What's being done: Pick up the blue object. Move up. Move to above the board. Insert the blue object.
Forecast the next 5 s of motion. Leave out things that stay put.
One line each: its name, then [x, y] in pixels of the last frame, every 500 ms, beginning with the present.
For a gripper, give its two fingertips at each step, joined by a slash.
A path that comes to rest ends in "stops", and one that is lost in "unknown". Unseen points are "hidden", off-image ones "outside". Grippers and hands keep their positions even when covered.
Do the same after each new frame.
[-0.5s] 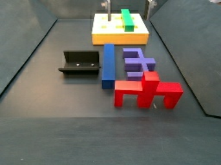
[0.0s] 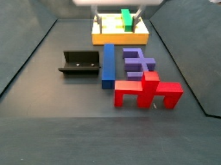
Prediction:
long blue block: [108, 65] [108, 65] [108, 65] [108, 65] [108, 65] [108, 64] [109, 63] [110, 55] [110, 25] hidden hidden
gripper: [101, 31]/[131, 31] [92, 49]/[119, 48] [93, 57]/[118, 56] [95, 62]/[118, 61] [101, 61]/[111, 61] [103, 60]/[113, 60] [102, 61]/[113, 61] [103, 54]/[114, 54] [102, 22]/[116, 22] outside outside

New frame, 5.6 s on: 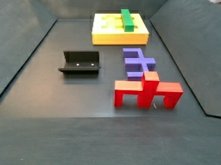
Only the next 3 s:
long blue block: hidden hidden hidden [106, 8] [109, 14] [110, 19] [111, 20]
gripper: outside outside outside [102, 2]/[111, 2] [104, 13]/[112, 13] [105, 16]/[113, 16] [107, 18]/[115, 18]

